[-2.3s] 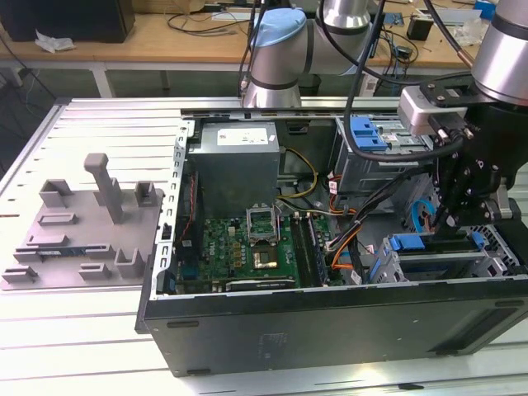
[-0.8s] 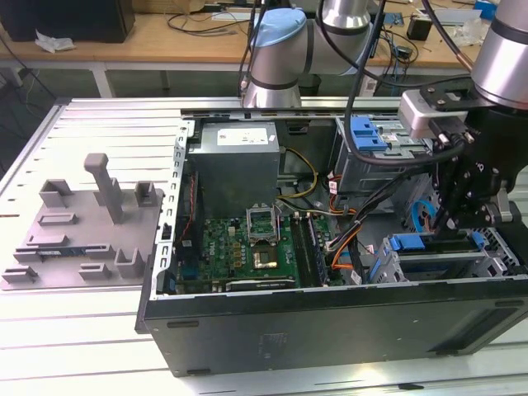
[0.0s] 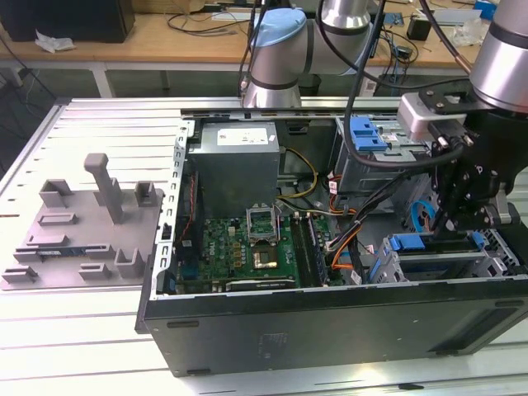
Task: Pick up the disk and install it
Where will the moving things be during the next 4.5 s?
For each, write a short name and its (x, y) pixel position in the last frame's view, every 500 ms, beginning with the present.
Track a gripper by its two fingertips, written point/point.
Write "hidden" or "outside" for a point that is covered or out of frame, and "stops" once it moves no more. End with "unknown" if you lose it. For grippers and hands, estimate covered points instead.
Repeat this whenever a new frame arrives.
gripper: (439, 229)/(441, 233) (439, 230)/(441, 234) (438, 230)/(440, 234) (437, 225)/(444, 237) (440, 219)/(448, 232) (448, 209)/(455, 222) (456, 197)/(464, 210) (457, 196)/(465, 209) (457, 197)/(465, 209) (461, 202)/(461, 203)

